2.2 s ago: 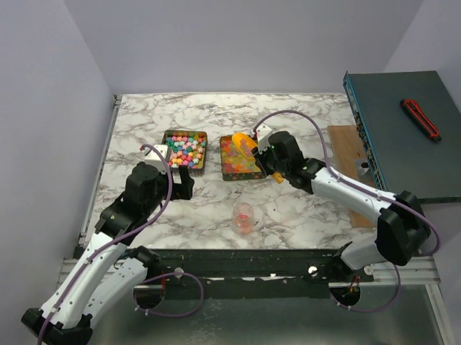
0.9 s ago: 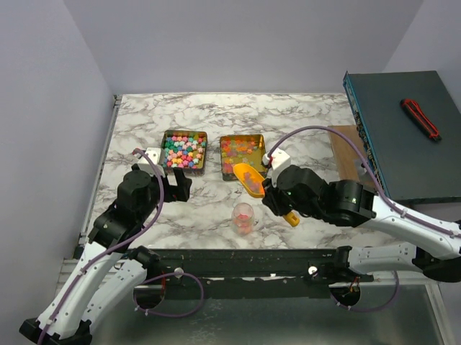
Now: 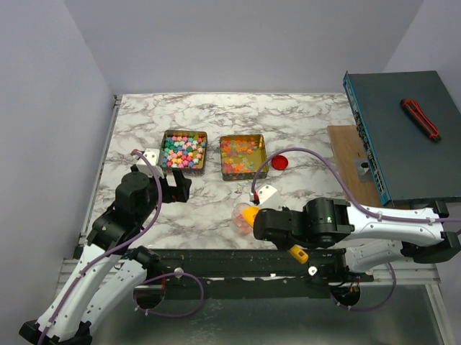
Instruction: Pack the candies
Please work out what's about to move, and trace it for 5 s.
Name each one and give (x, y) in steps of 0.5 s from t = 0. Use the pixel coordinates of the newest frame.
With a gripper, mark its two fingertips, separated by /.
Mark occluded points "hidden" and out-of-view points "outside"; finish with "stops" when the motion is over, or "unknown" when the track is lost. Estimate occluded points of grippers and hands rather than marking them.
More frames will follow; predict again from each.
orange plastic scoop: (269, 231) (268, 235) (267, 235) (267, 234) (265, 232) (264, 229) (265, 225) (265, 221) (264, 217) (259, 207) (253, 198)
robot's left gripper: (164, 177)/(190, 180) (163, 177)/(190, 180) (164, 177)/(190, 181) (164, 177)/(190, 181) (164, 177)/(190, 181) (164, 177)/(190, 181) (164, 177)/(190, 182) (164, 177)/(190, 182) (175, 179)/(200, 186) (191, 182)/(212, 189) (199, 187)/(219, 192)
robot's right gripper: (274, 238)/(279, 234) (272, 242)/(276, 239) (271, 242)/(275, 238) (271, 238)/(275, 235) (268, 237)/(273, 234) (267, 235)/(272, 232) (269, 229)/(273, 227) (270, 228)/(275, 227) (268, 222)/(271, 219) (267, 211)/(269, 207) (260, 205)/(261, 199)

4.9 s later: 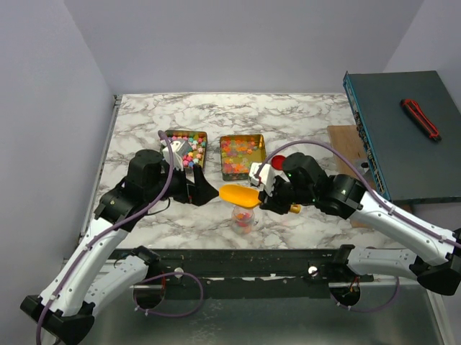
orange plastic scoop: (254, 198) (253, 198) (253, 197) (255, 193) (254, 182) (253, 168) (255, 156) (247, 154) (243, 157) stops
robot's left gripper: (198, 187)/(218, 192) (201, 190)/(221, 193) (202, 189)/(222, 192) (205, 185)/(224, 188) (201, 174)/(220, 178) (182, 173)/(205, 176) (176, 189)/(199, 192) (179, 194)/(201, 199) stops
robot's right gripper: (260, 205)/(262, 200) (255, 204)/(256, 198) (256, 200)/(257, 194) (258, 198)/(259, 193) (258, 186)/(260, 180) (260, 172)/(263, 167) (263, 163)/(265, 158) (266, 163)/(268, 159) (268, 164)/(269, 159) (265, 160)/(266, 155) (261, 159)/(262, 155)

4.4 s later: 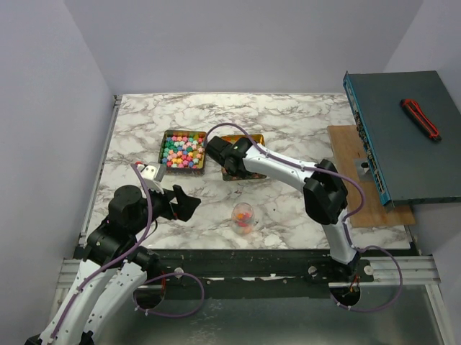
orange plastic scoop: (243, 156) (242, 156) (241, 156) (242, 156) (243, 156) (244, 157) (245, 159) (248, 158) (253, 158) (255, 162) (251, 180)
robot's right gripper: (266, 160)/(267, 156) (263, 159)/(264, 155) (260, 159)/(260, 154) (254, 159)/(255, 154) (250, 160)/(251, 156) (246, 159)/(248, 156) (250, 163)/(252, 159) (254, 166)/(257, 162) (261, 159)/(264, 156) (259, 170)/(262, 166) (256, 188)/(260, 184)

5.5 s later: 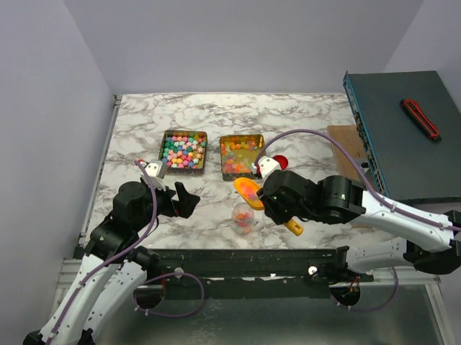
orange plastic scoop: (263, 203) (267, 220) (268, 230) (267, 234) (266, 234) (265, 231) (264, 227) (265, 224) (265, 217) (265, 203) (266, 181)
robot's right gripper: (268, 211)/(272, 207) (273, 229)/(277, 225) (273, 237)/(277, 233) (271, 238)/(275, 234) (270, 240)/(274, 237) (267, 236)/(272, 233) (267, 233)/(271, 231) (267, 229)/(271, 227) (268, 222)/(272, 221) (266, 208)/(270, 207) (270, 186)/(274, 184)

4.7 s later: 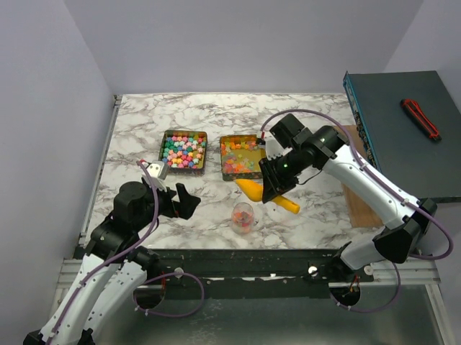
orange plastic scoop: (264, 196) (268, 171) (266, 154) (260, 152) (257, 153) (255, 154) (254, 156) (251, 159) (249, 161) (245, 164) (242, 166)
gold tin of translucent candies: (243, 157) (243, 157) (243, 157) (243, 157) (243, 157) (243, 157) (243, 157) (243, 157) (242, 157) (237, 162) (232, 166)
robot's right gripper: (265, 200)/(269, 199) (273, 174)/(277, 171) (275, 159)/(278, 155) (277, 154)/(277, 149) (274, 144)/(274, 140) (268, 151)/(267, 147) (266, 157)/(265, 152) (261, 161)/(259, 157) (255, 165)/(254, 161) (246, 173)/(245, 169) (244, 177)/(244, 173)

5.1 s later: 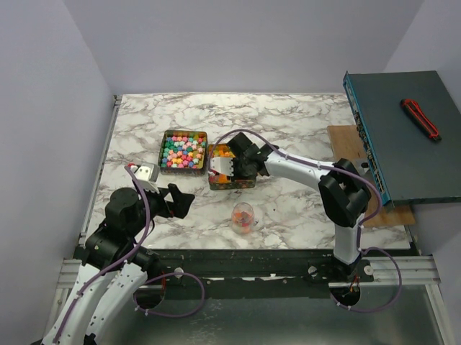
orange plastic scoop: (242, 166) (240, 170) (239, 170) (242, 164) (246, 159) (252, 166) (252, 193) (259, 220) (265, 230) stops
robot's right gripper: (244, 177)/(244, 173) (245, 179)/(245, 174) (243, 178)/(244, 174) (245, 174)/(246, 170) (252, 166)/(255, 162) (256, 172)/(260, 168) (256, 201)/(260, 197) (265, 229)/(268, 225) (271, 235)/(275, 231) (269, 239)/(273, 235) (267, 235)/(272, 232)

